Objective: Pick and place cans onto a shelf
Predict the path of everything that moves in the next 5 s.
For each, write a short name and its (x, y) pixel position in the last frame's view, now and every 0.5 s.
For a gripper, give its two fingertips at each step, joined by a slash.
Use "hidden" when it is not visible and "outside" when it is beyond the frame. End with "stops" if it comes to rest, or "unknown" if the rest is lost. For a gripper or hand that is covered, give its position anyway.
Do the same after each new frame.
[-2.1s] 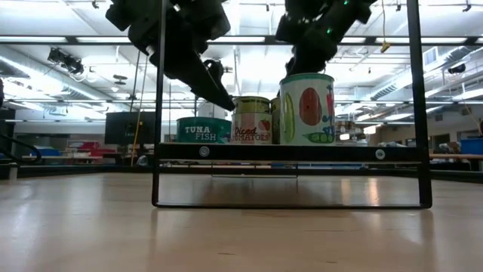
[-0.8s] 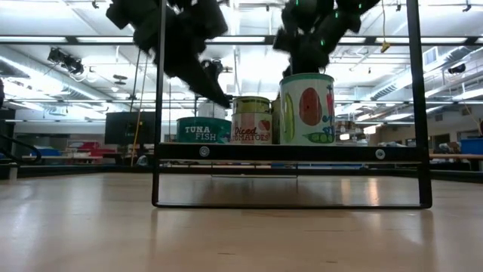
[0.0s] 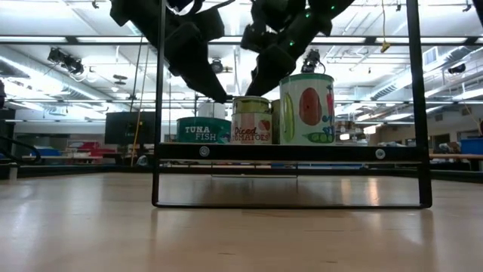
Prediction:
robot's left gripper: (225, 102)/(225, 96) (224, 103)/(223, 98) (228, 102)/(220, 93) (238, 90)/(233, 85) (248, 94)/(248, 93) (258, 110)/(258, 110) (255, 113)/(255, 113) (253, 124)/(253, 124) (251, 126)/(251, 126) (247, 123)/(247, 123) (249, 120)/(249, 120)
robot's right gripper: (246, 101)/(243, 103) (246, 99)/(244, 101) (271, 71)/(264, 74) (300, 64)/(291, 71) (297, 78)/(295, 81) (294, 93)/(294, 94) (299, 109)/(298, 109) (297, 119)/(297, 119) (293, 120)/(293, 120) (292, 105)/(292, 105) (320, 95)/(320, 96)

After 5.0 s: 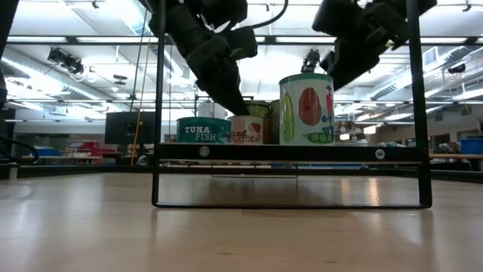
teal tuna fish can: (204, 131) (204, 131) (204, 131) (204, 131) (204, 131) (204, 131) (204, 131) (204, 131) (211, 131) (231, 130) (250, 130)
robot's left gripper: (249, 120)/(249, 120) (249, 119)/(249, 119) (252, 112)/(252, 112) (254, 93)/(253, 93) (276, 91)/(276, 91) (290, 89)/(289, 89) (290, 104)/(290, 104) (263, 83)/(263, 82) (193, 114)/(192, 113) (189, 104)/(188, 104) (174, 135)/(173, 135)
robot's right gripper: (320, 95)/(320, 96) (327, 124)/(327, 124) (323, 123)/(323, 123) (332, 99)/(332, 99) (348, 90)/(348, 91) (334, 68)/(334, 69) (326, 100)/(326, 101) (339, 83)/(338, 83) (344, 86)/(344, 86) (342, 89)/(341, 89) (363, 74)/(362, 75)

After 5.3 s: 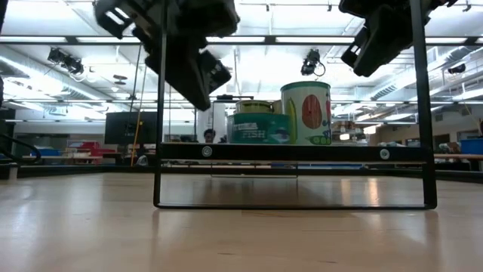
teal tuna fish can: (261, 129) (297, 128) (323, 127) (328, 127) stops
diced tomatoes can: (245, 130) (253, 130) (258, 130) (257, 130) stops
robot's left gripper: (208, 111)/(207, 111) (227, 132)/(226, 132) (244, 133)/(244, 133) (226, 108)/(226, 108) (233, 104)/(232, 104) (208, 94)/(208, 94) (186, 76)/(186, 76) (158, 71)/(158, 71) (144, 74)/(144, 74) (135, 70)/(135, 70) (136, 69)/(135, 67)
robot's right gripper: (359, 71)/(359, 71) (355, 69)/(354, 69) (366, 73)/(366, 74) (342, 118)/(342, 118) (320, 120)/(320, 120) (334, 110)/(334, 111) (336, 88)/(336, 88) (347, 74)/(347, 74) (356, 76)/(356, 76) (360, 79)/(360, 80) (360, 81)/(361, 82)

